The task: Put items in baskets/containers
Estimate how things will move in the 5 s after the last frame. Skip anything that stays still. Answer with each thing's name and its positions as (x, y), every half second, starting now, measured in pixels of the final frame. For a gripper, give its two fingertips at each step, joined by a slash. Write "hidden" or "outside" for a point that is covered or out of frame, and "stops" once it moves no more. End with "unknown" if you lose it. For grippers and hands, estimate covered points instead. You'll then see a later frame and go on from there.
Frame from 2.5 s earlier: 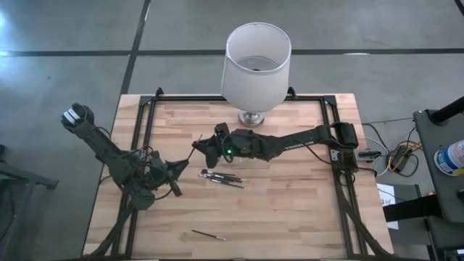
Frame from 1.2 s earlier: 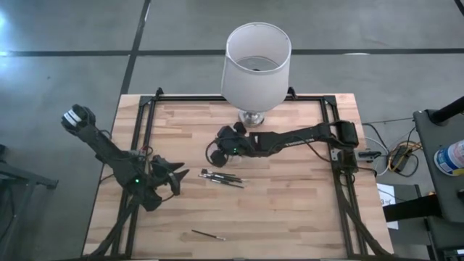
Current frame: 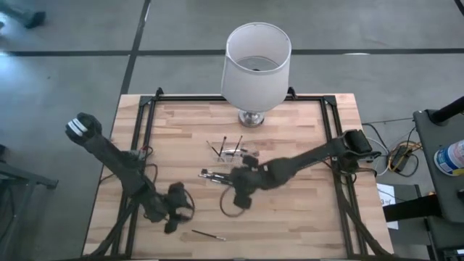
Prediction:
slim black makeup brush: (209, 235) (209, 234) (210, 232) (210, 232) (210, 232) (210, 232) (215, 235) (214, 234) (211, 226) stops
robot's left gripper: (193, 209)/(192, 219) (195, 229)/(193, 238) (193, 229)/(193, 232) (197, 227)/(197, 229) (196, 227)/(196, 227) (197, 224)/(197, 224) (200, 230)/(200, 230) (205, 231)/(205, 231) (207, 229)/(207, 229) (204, 223)/(204, 223) (215, 217)/(215, 217)
robot's right gripper: (232, 185)/(234, 177) (239, 204)/(241, 197) (239, 208)/(241, 201) (239, 207)/(242, 201) (235, 210)/(238, 204) (229, 222)/(232, 214) (225, 234)/(228, 225) (236, 238)/(237, 228) (239, 236)/(239, 225) (236, 222)/(232, 212) (246, 205)/(241, 196)

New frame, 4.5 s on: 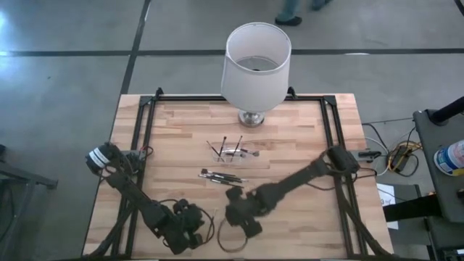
robot's left gripper: (204, 223)/(204, 223) (215, 217)/(215, 217) (232, 209)/(232, 209) (218, 230)/(218, 230) (213, 240)/(213, 240) (208, 239)/(208, 239) (210, 238)/(210, 238) (206, 241)/(206, 241) (207, 238)/(207, 238) (208, 235)/(208, 235) (200, 219)/(200, 219)
robot's right gripper: (236, 222)/(232, 212) (246, 205)/(241, 196) (257, 204)/(252, 195) (244, 201)/(240, 192) (239, 206)/(234, 197) (231, 209)/(226, 201) (231, 210)/(227, 201) (229, 210)/(225, 201) (230, 215)/(223, 208) (224, 215)/(219, 207) (232, 218)/(226, 210)

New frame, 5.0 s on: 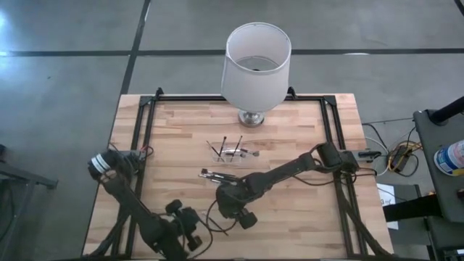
robot's right gripper: (232, 218)/(226, 210) (235, 219)/(232, 210) (231, 216)/(228, 207) (231, 214)/(228, 205) (233, 216)/(230, 207) (229, 220)/(231, 211) (226, 230)/(231, 222) (221, 233)/(225, 223) (220, 235)/(224, 225) (223, 235)/(226, 226) (226, 231)/(226, 230)

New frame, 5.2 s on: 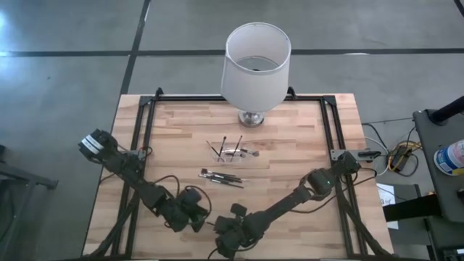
slim black makeup brush: (215, 225) (220, 210) (225, 194) (228, 179) (227, 169) (226, 160) (225, 159) (225, 159) (225, 159) (225, 159) (221, 148)
robot's left gripper: (207, 212)/(208, 213) (207, 208)/(208, 210) (201, 195)/(202, 197) (205, 167)/(209, 172) (220, 152)/(223, 156) (223, 150)/(225, 154) (223, 145)/(225, 149) (226, 147)/(227, 149) (224, 146)/(225, 148) (224, 147)/(224, 147) (222, 138)/(222, 138)
robot's right gripper: (226, 232)/(226, 232) (230, 236)/(230, 236) (239, 207)/(239, 206) (232, 188)/(233, 188) (230, 172)/(230, 172) (229, 170)/(229, 170) (228, 170)/(229, 169) (228, 168)/(229, 168) (228, 169)/(229, 169) (228, 168)/(229, 168) (235, 168)/(242, 164)

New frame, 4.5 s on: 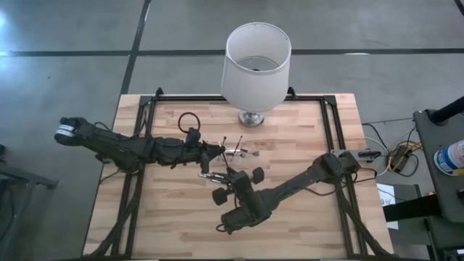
slim black makeup brush: (225, 159) (221, 148) (219, 146) (220, 150) stops
fluffy makeup brush: (218, 173) (218, 173) (218, 173) (218, 173) (218, 173) (218, 173) (218, 173) (220, 176) (222, 184) (222, 188) (221, 188)
black and silver makeup brush: (227, 179) (227, 179) (227, 179) (227, 179) (227, 179) (227, 179) (227, 179) (227, 181) (230, 187) (233, 195) (235, 199)
long black makeup brush: (216, 178) (216, 178) (216, 178) (216, 178) (216, 178) (216, 178) (216, 178) (217, 182) (219, 195) (223, 209) (225, 216)
black and silver makeup brush: (227, 183) (227, 183) (227, 183) (227, 183) (227, 183) (227, 183) (227, 183) (227, 185) (230, 195) (233, 207) (237, 213)
robot's left gripper: (224, 147)/(224, 147) (222, 138)/(222, 138) (219, 129)/(220, 130) (221, 138)/(222, 139) (220, 141)/(224, 145) (199, 160)/(202, 165) (203, 156)/(206, 160) (210, 165)/(212, 169) (218, 180)/(220, 184) (217, 183)/(219, 187) (214, 185)/(216, 189)
robot's right gripper: (228, 168)/(229, 168) (235, 168)/(242, 164) (262, 168)/(268, 165) (262, 172)/(268, 169) (256, 181)/(261, 178) (240, 192)/(242, 188) (243, 191)/(244, 190) (246, 190)/(248, 188) (249, 191)/(251, 189) (250, 211)/(250, 208) (244, 213)/(244, 205)

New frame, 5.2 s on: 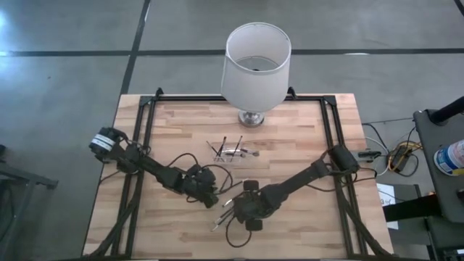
black and silver makeup brush: (239, 214) hidden hidden hidden hidden (243, 218) (244, 222) stops
robot's left gripper: (214, 184)/(216, 188) (214, 184)/(216, 188) (214, 184)/(217, 188) (214, 184)/(217, 188) (214, 184)/(217, 188) (214, 181)/(217, 185) (203, 178)/(206, 183) (201, 191)/(203, 195) (213, 208)/(214, 213) (226, 232)/(225, 238) (227, 228)/(227, 234)
robot's right gripper: (244, 210)/(244, 203) (243, 211)/(241, 204) (238, 217)/(235, 212) (235, 220)/(232, 215) (237, 217)/(236, 216) (239, 220)/(239, 220) (235, 220)/(235, 220) (249, 235)/(249, 234) (247, 227)/(246, 220) (251, 231)/(250, 224) (255, 228)/(255, 221)

